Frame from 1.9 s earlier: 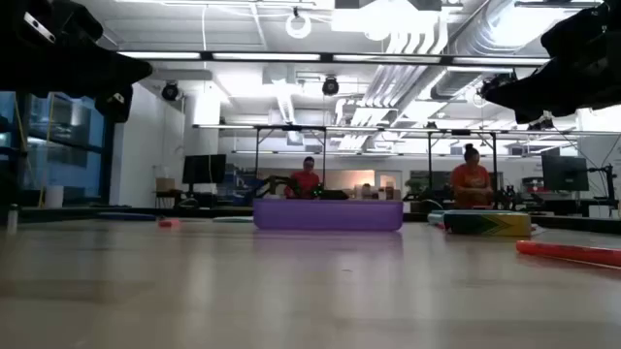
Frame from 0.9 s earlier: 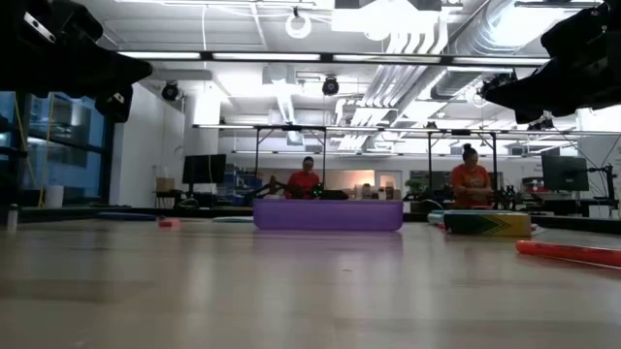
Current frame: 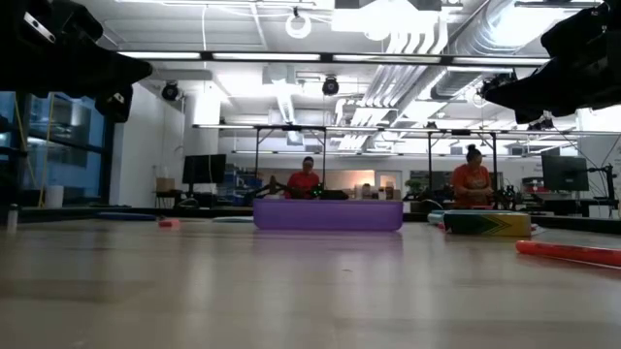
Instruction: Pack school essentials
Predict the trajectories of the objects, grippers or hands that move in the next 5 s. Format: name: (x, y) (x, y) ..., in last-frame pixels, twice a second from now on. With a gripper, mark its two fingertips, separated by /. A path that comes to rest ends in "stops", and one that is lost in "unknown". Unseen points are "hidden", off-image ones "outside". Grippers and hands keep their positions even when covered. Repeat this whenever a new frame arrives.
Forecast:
robot's left gripper: (149, 70)/(149, 70) (149, 70)/(149, 70) (149, 70)/(149, 70) (149, 70)/(149, 70) (149, 70)/(149, 70) (149, 70)/(149, 70) (149, 70)/(149, 70) (149, 70)/(149, 70) (152, 69)/(152, 69) (167, 36)/(167, 36) (201, 53)/(201, 53)
robot's right gripper: (486, 99)/(486, 99) (486, 99)/(486, 99) (486, 99)/(486, 99) (486, 99)/(486, 99) (486, 99)/(486, 99) (486, 99)/(486, 99) (486, 99)/(486, 99) (484, 90)/(484, 90) (471, 33)/(471, 33) (479, 118)/(479, 118) (448, 105)/(454, 110)

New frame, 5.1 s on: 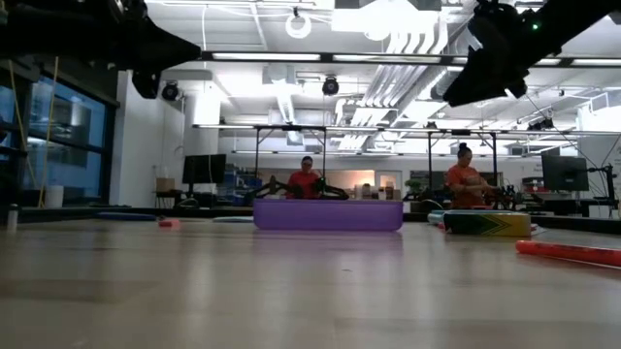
blue-handled scissors: (139, 217) (139, 217) (139, 217) (139, 217) (139, 217) (139, 217) (139, 217) (139, 217) (146, 218) (163, 202) (179, 163)
robot's left gripper: (201, 53)/(201, 53) (202, 67)/(202, 66) (175, 133)/(186, 133) (129, 176)/(137, 180) (114, 204)/(122, 211) (123, 208)/(131, 214) (112, 212)/(120, 220) (114, 214)/(121, 220) (130, 221)/(132, 222) (136, 222)/(137, 222) (153, 188)/(153, 189)
robot's right gripper: (443, 100)/(449, 105) (406, 64)/(409, 73) (394, 97)/(399, 104) (391, 93)/(396, 101) (391, 92)/(395, 101) (391, 96)/(396, 104) (392, 96)/(396, 105) (392, 98)/(397, 107) stops

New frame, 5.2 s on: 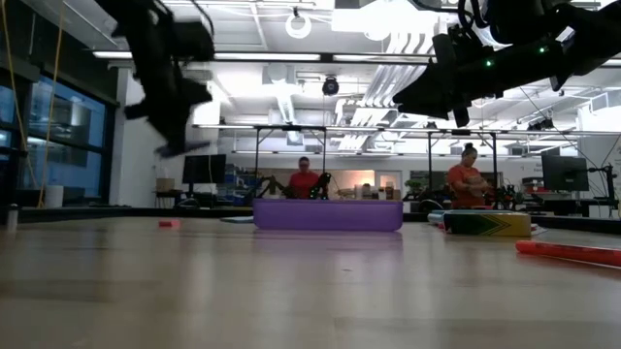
blue-handled scissors: (185, 147) (251, 44) (286, 143) (327, 219) (357, 244) (357, 244) (357, 244) (357, 244) (357, 244) (357, 244) (362, 244)
robot's left gripper: (182, 150)/(182, 150) (253, 52)/(253, 52) (263, 42)/(263, 42) (263, 55)/(263, 55) (263, 55)/(263, 55) (258, 42)/(258, 41) (248, 41)/(248, 41) stops
robot's right gripper: (393, 102)/(397, 110) (389, 80)/(390, 89) (391, 38)/(388, 51) (391, 38)/(388, 51) (391, 38)/(388, 51) (391, 32)/(387, 46) (413, 57)/(410, 74) (409, 175)/(419, 192) (399, 227)/(415, 234) (402, 245)/(419, 248) (408, 254)/(419, 253)

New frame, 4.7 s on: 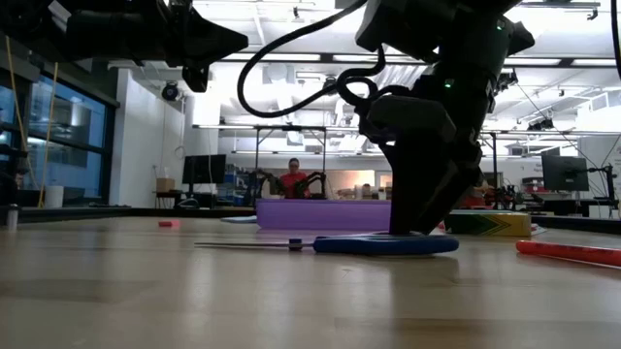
blue-handled scissors: (356, 244) (367, 243) (372, 242) (379, 170) (374, 111) (366, 60) (351, 47) (329, 155) (334, 198) (340, 208) (345, 218)
robot's left gripper: (248, 42)/(248, 42) (248, 42)/(248, 42) (249, 43)/(248, 43) (249, 43)/(249, 43) (249, 40)/(249, 40) (248, 29)/(248, 29) stops
robot's right gripper: (403, 249)/(419, 251) (410, 252)/(416, 250) (410, 252)/(411, 251) (409, 167)/(409, 167) (375, 93)/(375, 93) (351, 40)/(351, 40) (351, 74)/(351, 74) (357, 174)/(357, 174) (370, 204)/(370, 204) (376, 211)/(376, 211) (379, 223)/(379, 223)

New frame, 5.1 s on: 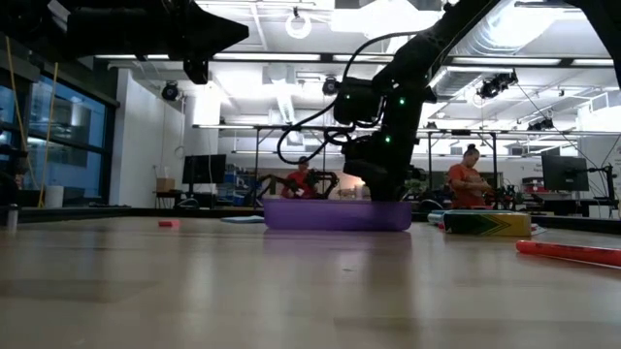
green and yellow crayon box: (487, 223) (487, 223) (487, 223) (487, 223) (487, 223) (487, 223) (487, 223) (487, 223) (484, 224) (482, 224) (459, 170)
robot's left gripper: (249, 32)/(249, 32) (249, 32)/(249, 32) (248, 39)/(248, 39) (246, 37)/(246, 37) (246, 42)/(246, 39) stops
robot's right gripper: (379, 223)/(379, 223) (371, 220)/(377, 219) (369, 164)/(377, 163) (379, 42)/(378, 55) (381, 43)/(380, 56) (381, 46)/(380, 60) (437, 148)/(449, 152) (530, 197)/(548, 197) (508, 221)/(530, 225) (505, 222)/(510, 223) (500, 195)/(500, 195)

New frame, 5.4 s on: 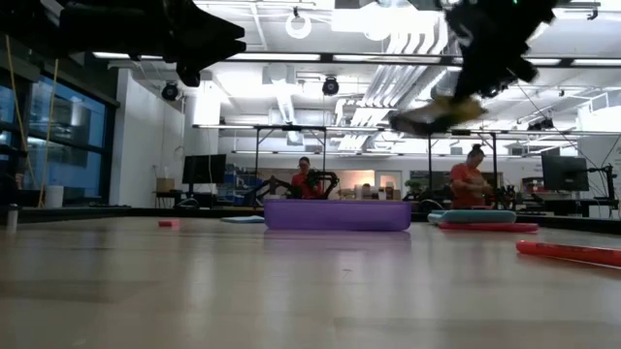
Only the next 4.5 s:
green and yellow crayon box: (438, 115) (376, 94) (354, 81) (352, 98) (344, 166) (323, 192) (318, 202) (320, 205) (319, 208) (319, 212)
robot's right gripper: (452, 103)/(452, 103) (390, 88)/(390, 88) (376, 74)/(376, 74) (374, 89)/(374, 89) (358, 158)/(358, 158) (339, 183)/(339, 183) (337, 193)/(337, 193) (340, 196)/(340, 196) stops

